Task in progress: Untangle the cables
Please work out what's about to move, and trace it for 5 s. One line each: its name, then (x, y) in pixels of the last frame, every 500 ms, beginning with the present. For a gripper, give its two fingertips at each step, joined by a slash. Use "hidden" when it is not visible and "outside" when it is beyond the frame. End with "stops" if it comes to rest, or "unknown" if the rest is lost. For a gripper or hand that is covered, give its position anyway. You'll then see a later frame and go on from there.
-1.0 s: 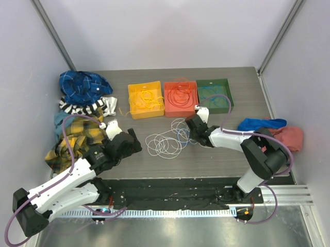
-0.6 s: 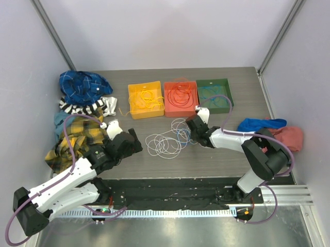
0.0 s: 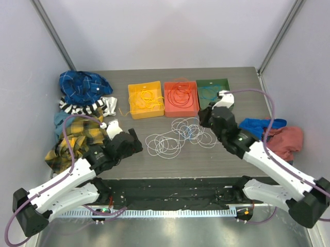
blue cable: (188, 133) (186, 134) (187, 135) (187, 135) (187, 135) (187, 135) (192, 130) (203, 77) (206, 88) (209, 93) (210, 94)
robot's left gripper: (123, 149)/(140, 143) (123, 148)/(140, 141) (125, 151)/(141, 144) (126, 152)/(142, 145) (126, 152)/(143, 146) (126, 152)/(143, 146) (126, 152)/(143, 146) (127, 151)/(144, 145) (126, 150)/(142, 144) (119, 151)/(136, 144) (114, 149)/(132, 143)
robot's right gripper: (200, 112)/(200, 112) (195, 84)/(196, 84) (194, 139)/(202, 140) (195, 134)/(203, 136) (196, 132)/(203, 134) (195, 133)/(198, 133) (198, 114)/(198, 114) (223, 71)/(223, 71) (210, 76)/(210, 76) (214, 78)/(214, 78) (212, 76)/(220, 80)

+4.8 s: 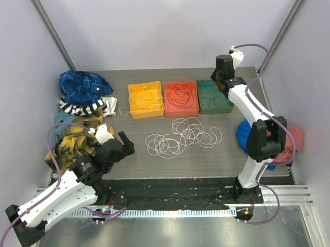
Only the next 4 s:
robot's left gripper: (115, 150)/(132, 143) (113, 146)/(131, 139) (112, 144)/(130, 137) (115, 142)/(133, 136) (115, 133)/(134, 127) (117, 133)/(136, 128) (118, 136)/(137, 131) (120, 139)/(139, 134) (122, 140)/(140, 135)
robot's right gripper: (217, 74)/(218, 75) (208, 69)/(219, 73) (203, 99)/(212, 101) (201, 114)/(210, 115) (192, 118)/(201, 117) (188, 112)/(204, 109) (189, 113)/(209, 112) (191, 114)/(211, 114) (197, 112)/(217, 114)

